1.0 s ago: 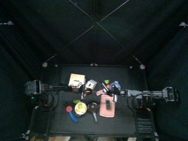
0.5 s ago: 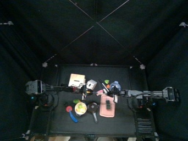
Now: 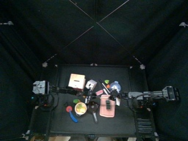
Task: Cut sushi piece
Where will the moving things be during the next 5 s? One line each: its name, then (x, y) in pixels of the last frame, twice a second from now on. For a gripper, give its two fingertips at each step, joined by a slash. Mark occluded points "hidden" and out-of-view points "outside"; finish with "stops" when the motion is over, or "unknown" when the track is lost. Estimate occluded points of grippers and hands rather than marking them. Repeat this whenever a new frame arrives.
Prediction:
thin metal knife: (101, 97) (101, 98) (102, 99) (102, 100) stops
robot's left gripper: (98, 96)/(97, 99) (99, 98)/(98, 101) (99, 99)/(98, 102) (99, 100)/(99, 103) stops

